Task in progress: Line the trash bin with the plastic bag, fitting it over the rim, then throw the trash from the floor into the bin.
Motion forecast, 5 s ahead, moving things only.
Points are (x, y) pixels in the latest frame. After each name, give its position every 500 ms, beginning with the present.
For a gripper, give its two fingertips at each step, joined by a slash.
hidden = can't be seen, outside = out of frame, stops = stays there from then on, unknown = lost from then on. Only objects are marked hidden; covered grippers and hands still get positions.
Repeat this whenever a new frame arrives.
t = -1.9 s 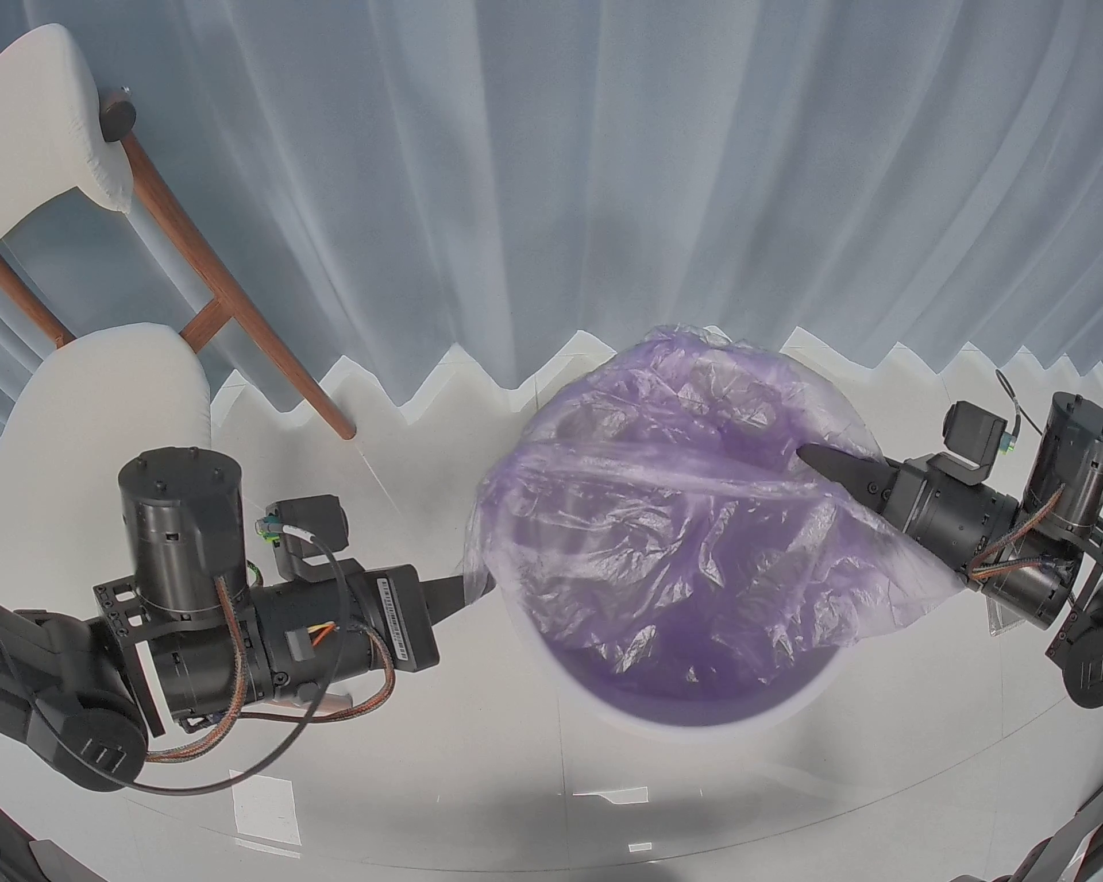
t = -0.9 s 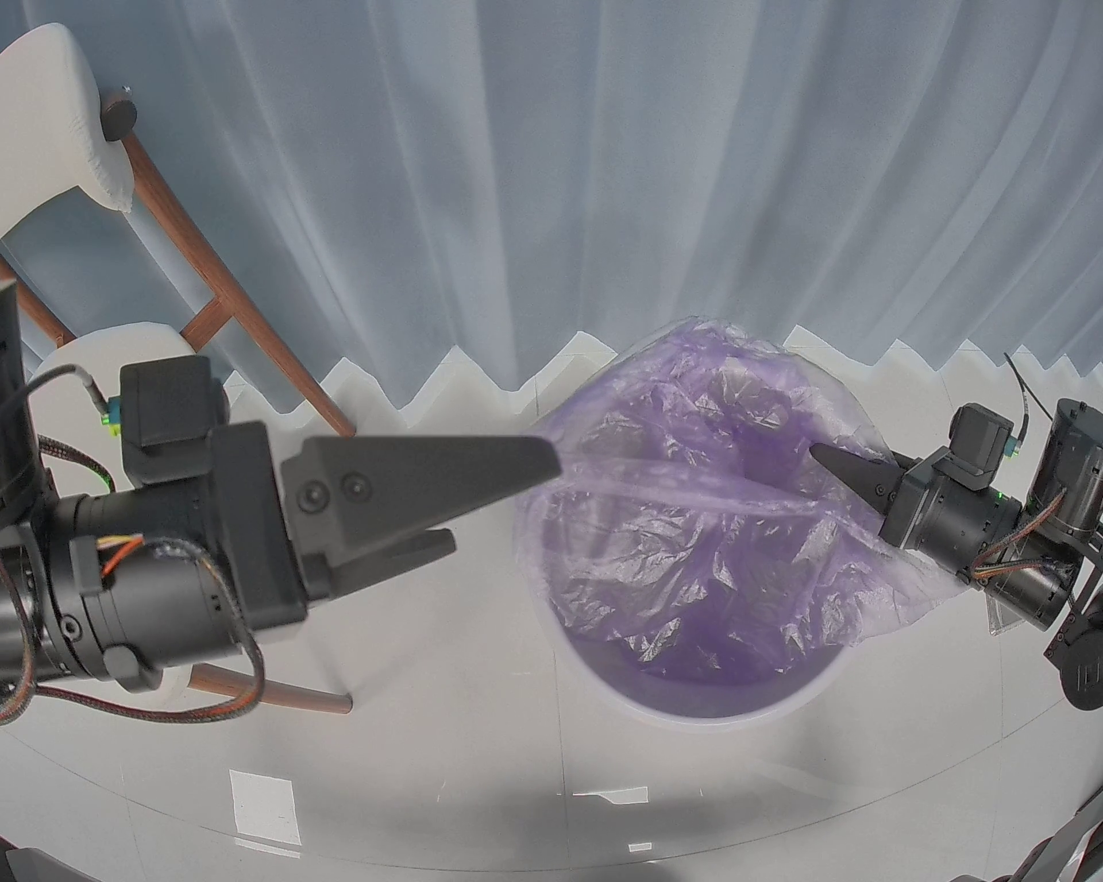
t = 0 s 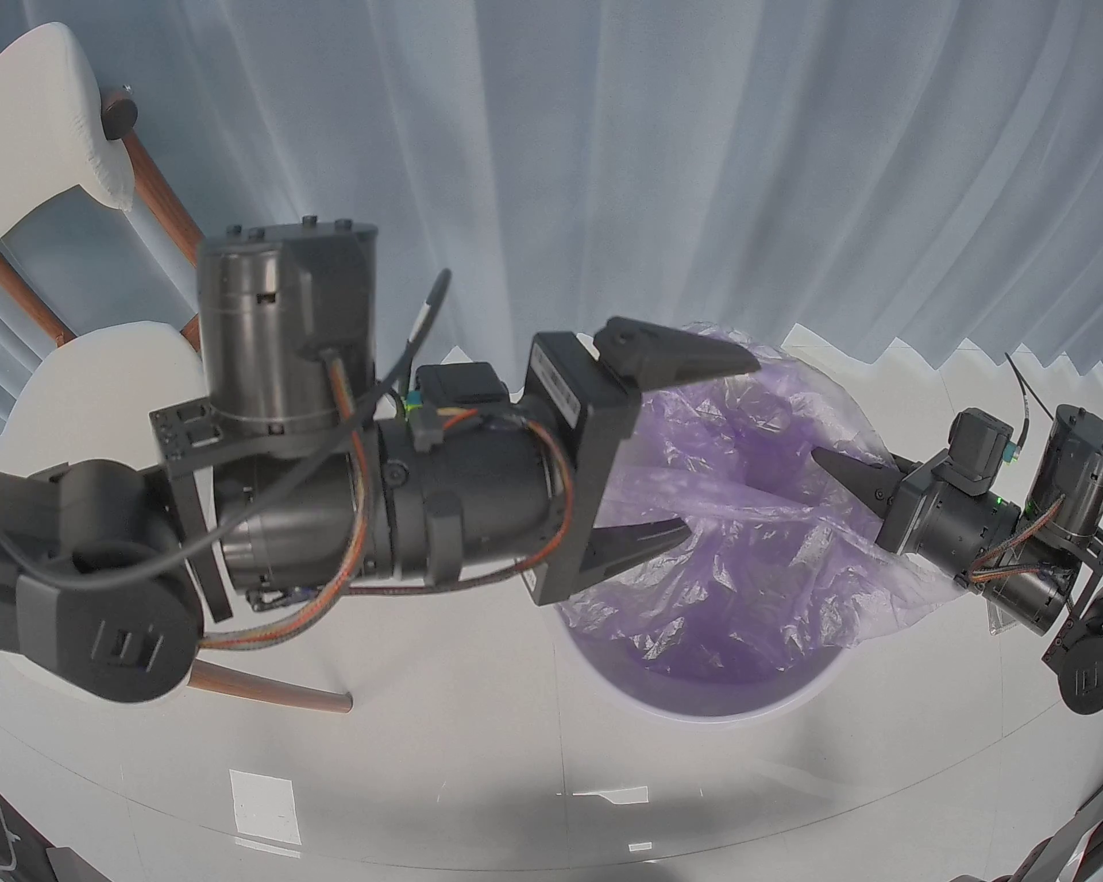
white round trash bin: (707, 548) (707, 536) (710, 512) (732, 430) (737, 422) (747, 469) (749, 493) (748, 508) (748, 521) (742, 531) (734, 541)
purple plastic bag: (720, 508) (724, 501) (714, 494) (731, 467) (734, 462) (731, 471) (728, 489) (724, 507) (719, 525) (713, 534) (705, 543)
robot's left gripper: (686, 520)/(750, 361) (728, 489)/(733, 477) (720, 665)/(725, 659) (663, 771)/(669, 766) (631, 710)/(636, 705) (590, 642)/(594, 636) (569, 718)/(596, 686) (471, 770)/(513, 682) (437, 591)/(409, 418) (473, 582)/(463, 430) (480, 538)/(452, 406)
robot's right gripper: (819, 453)/(828, 449) (822, 442)/(830, 439) (829, 424)/(838, 421) (855, 349)/(863, 353) (856, 355)/(863, 362) (869, 394)/(875, 400) (879, 395)/(884, 401) (876, 401)/(881, 406) (871, 421)/(875, 425) (868, 422)/(872, 427) (862, 429)/(866, 434)

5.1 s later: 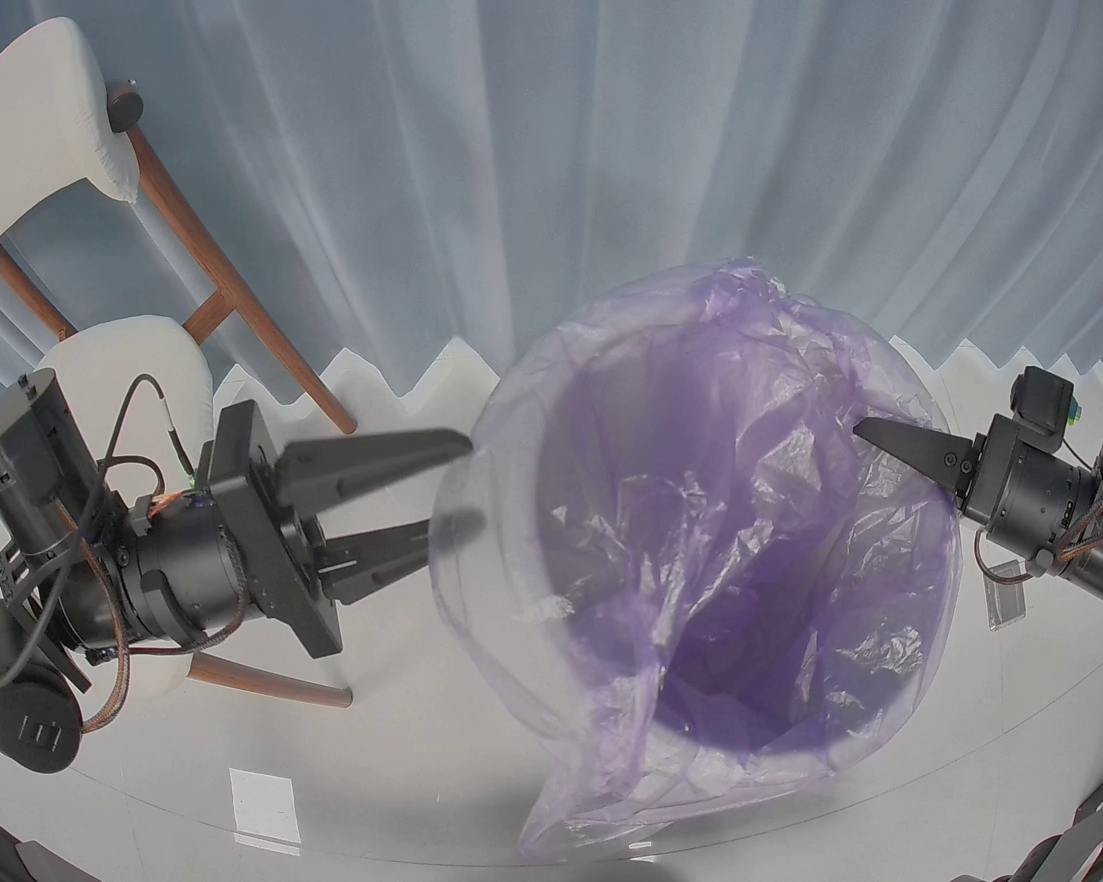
white round trash bin: (733, 543) (736, 536) (745, 527) (748, 532) (758, 521) (772, 508) (752, 539) (681, 515) (618, 519) (587, 523) (584, 525)
purple plastic bag: (703, 544) (700, 541) (720, 549) (726, 553) (729, 546) (748, 531) (738, 555) (678, 528) (619, 531) (589, 531) (585, 532)
robot's left gripper: (476, 516)/(463, 450) (450, 460)/(448, 453) (464, 482)/(463, 476) (474, 495)/(472, 489) (468, 586)/(428, 475) (429, 580)/(385, 474) (319, 445)/(244, 377) (245, 354)/(157, 259) (293, 349)/(279, 269) (314, 382)/(296, 310) (328, 394)/(309, 325)
robot's right gripper: (862, 430)/(865, 435) (865, 423)/(869, 428) (884, 406)/(885, 413) (888, 409)/(888, 415) (882, 419)/(883, 424) (903, 398)/(905, 403) (859, 451)/(865, 454) (797, 439)/(805, 441) (719, 482)/(728, 483) (681, 489)/(689, 491) (674, 498)/(682, 501)

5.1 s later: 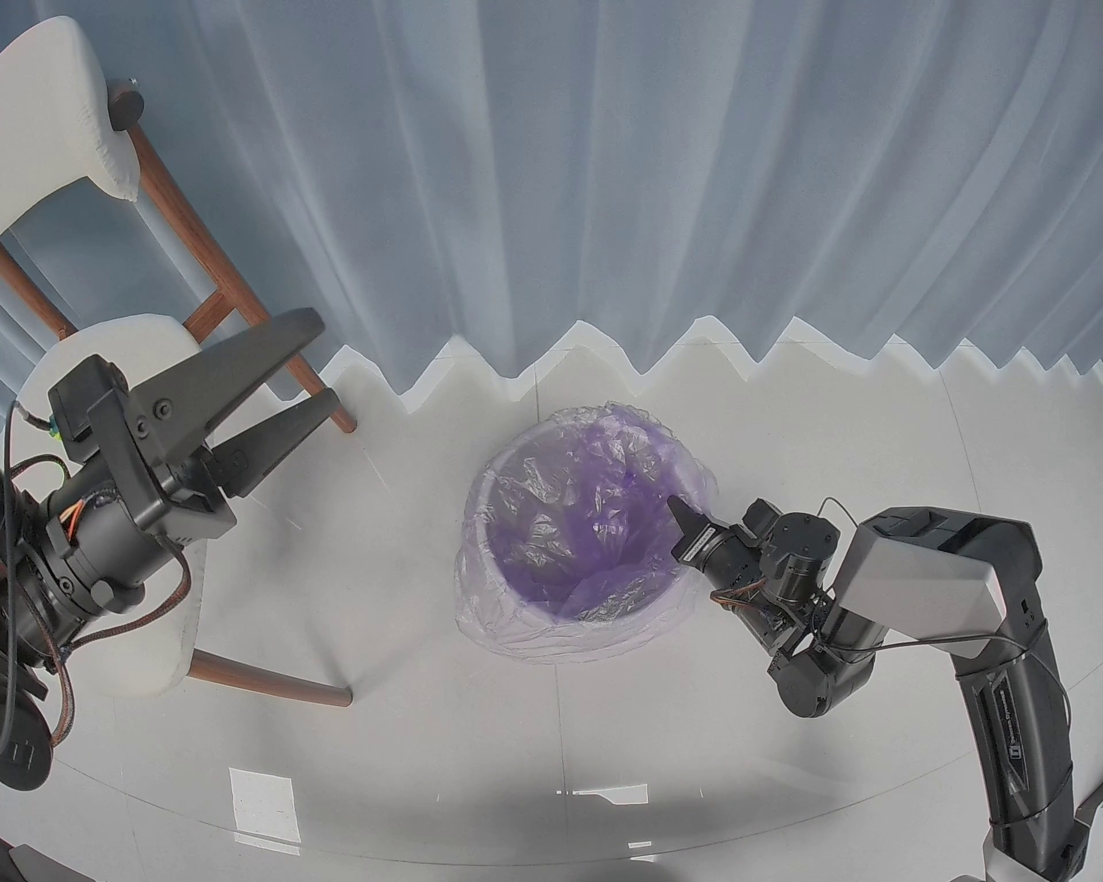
white round trash bin: (584, 525) (574, 527) (575, 529) (576, 529) (576, 529) (572, 529) (505, 529) (436, 526) (410, 521) stops
purple plastic bag: (584, 532) (576, 534) (576, 534) (576, 534) (576, 534) (573, 534) (510, 535) (445, 533) (420, 527) stops
crumpled white trash: hidden hidden hidden hidden (776, 546) (773, 546) (726, 547) (673, 547) (651, 545) (654, 541) (661, 538)
robot's left gripper: (328, 394)/(309, 324) (331, 397)/(311, 328) (342, 397)/(319, 328) (342, 394)/(319, 324) (346, 395)/(324, 326) (343, 386)/(330, 332) (323, 358)/(299, 296) (316, 351)/(288, 287) stops
robot's right gripper: (674, 501)/(681, 504) (660, 500)/(693, 514) (660, 493)/(711, 515) (686, 491)/(744, 502) (737, 464)/(792, 482) (761, 469)/(821, 476) (729, 501)/(791, 502) (702, 520)/(762, 520) (665, 533)/(723, 531) (638, 529)/(695, 526) (660, 539)/(664, 539)

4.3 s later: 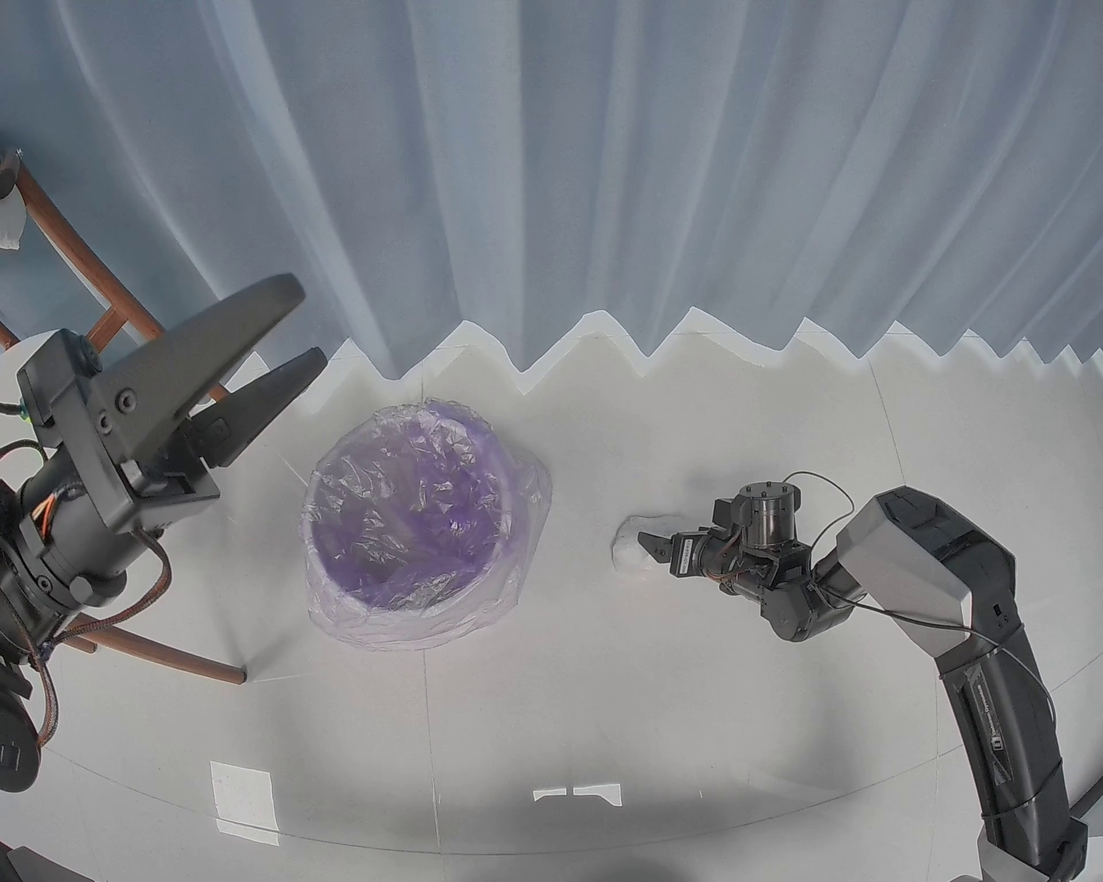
white round trash bin: (410, 519) (410, 519) (410, 519) (408, 519) (418, 519) (478, 522) (502, 529) stops
purple plastic bag: (420, 525) (420, 525) (420, 525) (419, 525) (428, 524) (485, 529) (507, 534) stops
crumpled white trash: (651, 543) (658, 539) (665, 536) (642, 493) (582, 404) (546, 389) (519, 459) (505, 480) (500, 506) (502, 521) (503, 536)
robot's left gripper: (315, 354)/(286, 291) (316, 354)/(288, 292) (315, 352)/(286, 289) (303, 353)/(272, 291) (274, 362)/(229, 294) (327, 425)/(241, 386) (373, 484)/(334, 529) (381, 493)/(354, 544) (381, 495)/(355, 547) (378, 492)/(350, 545) (312, 465)/(261, 575)
robot's right gripper: (644, 537)/(702, 534) (649, 539)/(676, 538) (670, 541)/(674, 541) (691, 494)/(695, 495) (619, 388)/(622, 390) (578, 386)/(582, 388) (547, 454)/(551, 456) (519, 481)/(523, 482) (503, 500)/(534, 501) (513, 475)/(579, 482) (743, 479)/(800, 475)

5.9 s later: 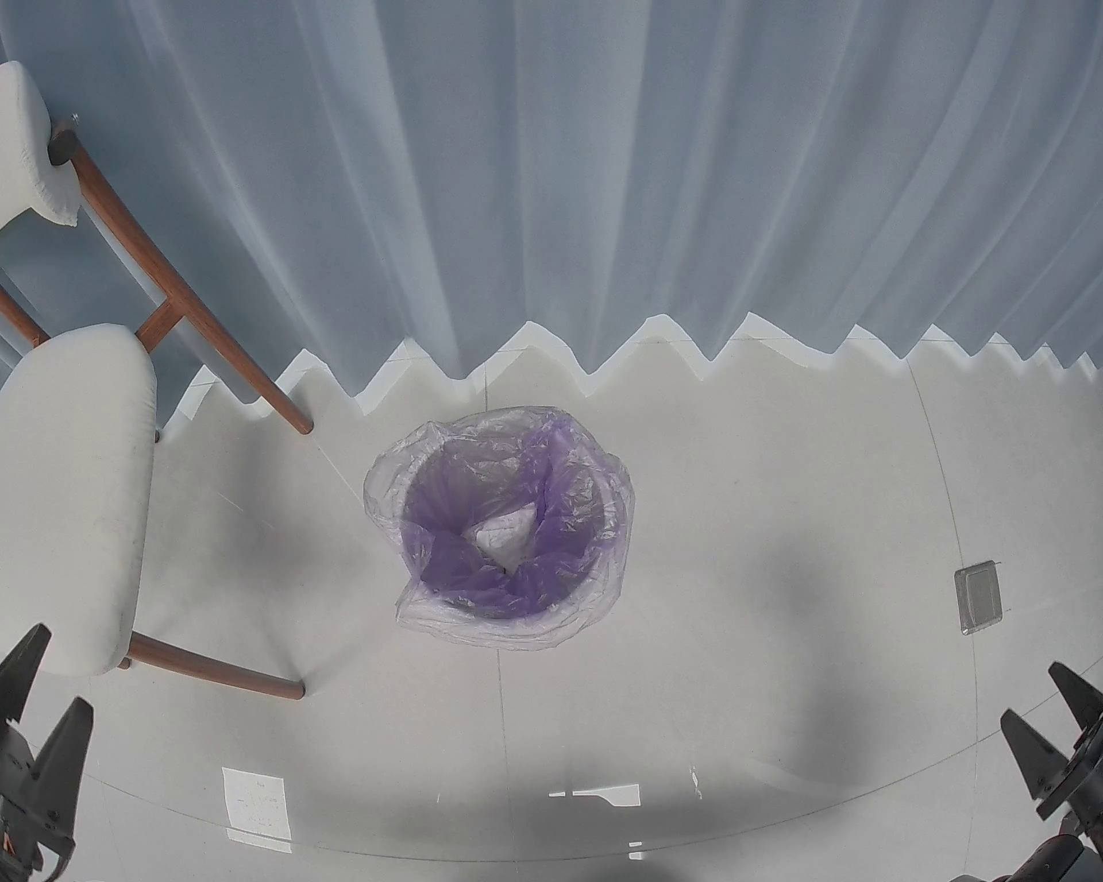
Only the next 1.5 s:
robot's left gripper: (44, 632)/(84, 708) (79, 745)/(159, 807) (36, 730)/(113, 767) (53, 732)/(139, 790)
robot's right gripper: (1008, 717)/(1052, 674) (1030, 738)/(1087, 700) (1041, 735)/(1099, 700) (1044, 732)/(1100, 700)

